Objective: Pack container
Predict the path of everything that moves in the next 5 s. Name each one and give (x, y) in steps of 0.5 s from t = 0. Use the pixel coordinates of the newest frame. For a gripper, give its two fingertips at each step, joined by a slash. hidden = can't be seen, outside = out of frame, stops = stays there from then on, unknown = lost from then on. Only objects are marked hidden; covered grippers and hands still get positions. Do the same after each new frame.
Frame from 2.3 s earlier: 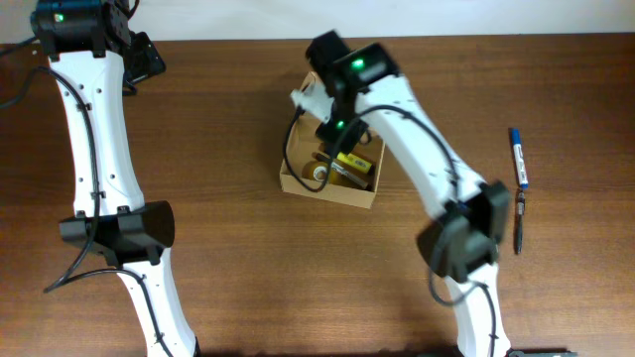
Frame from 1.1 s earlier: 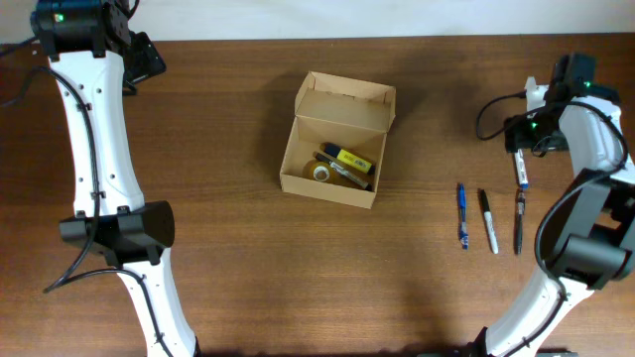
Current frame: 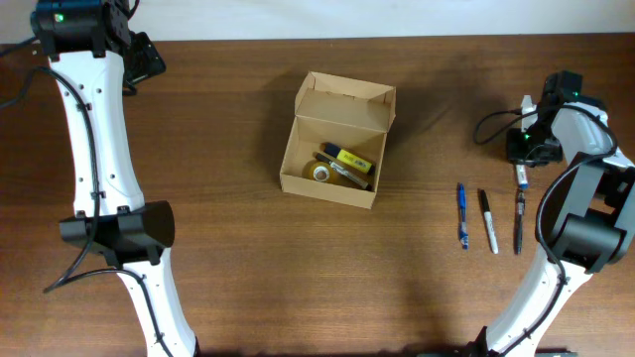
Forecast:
white marker with blue cap: (519, 159) (515, 132) (465, 71) (353, 104) (330, 137) (331, 150) (332, 160) stops
robot's right gripper: (515, 160)/(521, 161) (507, 156)/(508, 156) (470, 68)/(471, 68) (333, 105)/(333, 105) (330, 137)/(330, 137) (333, 161)/(333, 161) (334, 172)/(340, 159) (345, 103)/(364, 81) (522, 101)/(556, 98) (475, 189)/(499, 192) (461, 217)/(482, 221)

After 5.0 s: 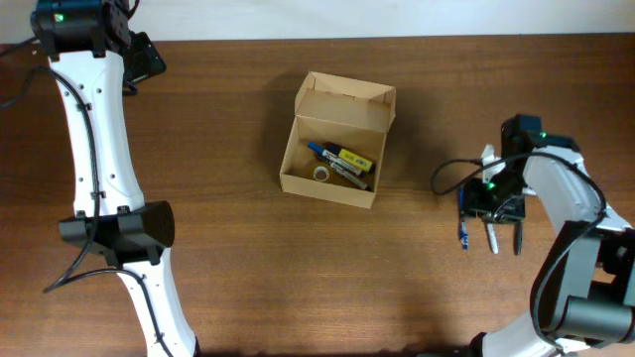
blue ballpoint pen: (462, 215) (462, 215) (462, 215) (458, 215) (454, 215) (459, 168) (415, 107) (350, 123) (340, 140) (343, 153) (343, 156)
robot's right gripper: (461, 217)/(482, 221) (457, 226)/(475, 229) (451, 219)/(468, 220) (452, 219)/(461, 219) (456, 219)/(456, 219) (454, 183)/(455, 183) (413, 98)/(413, 97) (329, 118)/(329, 118) (330, 152)/(330, 152) (340, 161)/(347, 145) (346, 128)/(354, 115)

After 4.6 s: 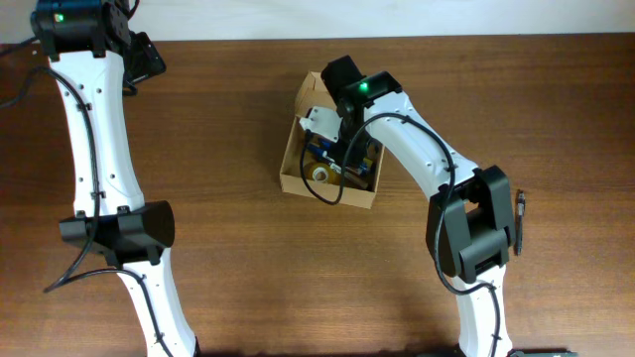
grey marker with black cap: hidden hidden hidden (488, 221) (488, 221) (489, 221) (490, 221) (483, 167) (402, 124) (338, 133) (330, 154)
robot's right gripper: (340, 162)/(346, 146) (361, 109)/(372, 95) (531, 139)/(560, 138) (485, 205)/(506, 207) (481, 218)/(498, 219) (485, 214)/(494, 213) (488, 213)/(488, 213) (484, 181)/(485, 181) (388, 88)/(389, 88) (321, 126)/(321, 126) (321, 155)/(321, 154)

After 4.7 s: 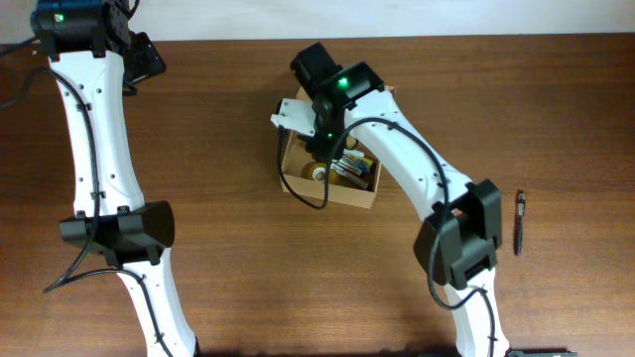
grey marker with black cap: (330, 146) (330, 159) (329, 173) stops
black ballpoint pen: (519, 222) (519, 222) (519, 222) (519, 222) (519, 222) (519, 222) (519, 222) (519, 222) (518, 222) (517, 221) (512, 154)
robot's right gripper: (320, 142)/(321, 142) (319, 160)/(319, 160) (319, 174)/(325, 159) (367, 100)/(389, 75) (497, 152)/(525, 150) (518, 222)/(541, 231) (523, 208)/(546, 216) (513, 221)/(536, 227) (513, 228)/(530, 233) (518, 227)/(518, 227) (512, 166)/(512, 166)

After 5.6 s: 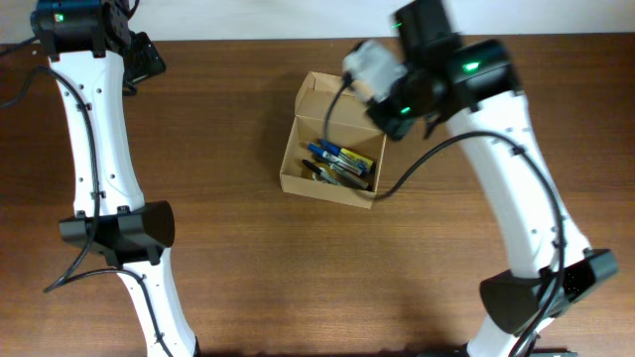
black ballpoint pen: (386, 112) (332, 148) (326, 167) (337, 174) stops
robot's left gripper: (90, 94)/(144, 71) (90, 94)/(144, 71) (90, 94)/(144, 71) (90, 94)/(144, 71) (90, 94)/(144, 71) (96, 94)/(149, 71) (114, 88)/(165, 64) (124, 42)/(182, 30) (73, 3)/outside (77, 6)/outside (78, 6)/outside
robot's right gripper: (373, 110)/(373, 110) (329, 150)/(329, 149) (326, 166)/(327, 166) (327, 175)/(335, 156) (366, 97)/(392, 69) (535, 61)/(586, 59) (526, 77)/(590, 82) (526, 47)/(591, 51) (569, 26)/outside (564, 25)/outside (564, 25)/outside

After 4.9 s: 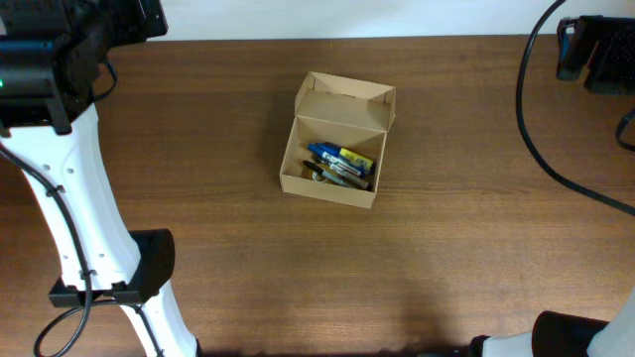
robot's left gripper: (78, 6)/outside (78, 6)/outside (78, 6)/outside outside (129, 26)/(190, 19) (179, 65)/(226, 58) (227, 78)/(227, 78) (267, 107)/(267, 107) (293, 123)/(293, 123) (307, 107)/(307, 107) (308, 83)/(308, 83)
robot's right gripper: (564, 25)/outside (557, 42)/outside (554, 48)/(632, 51) (555, 47)/(633, 50) (506, 83)/(564, 92) (468, 92)/(512, 105) (459, 102)/(459, 102) (439, 118)/(439, 118) (401, 133)/(401, 133) (381, 123)/(381, 123) (373, 112)/(373, 112)

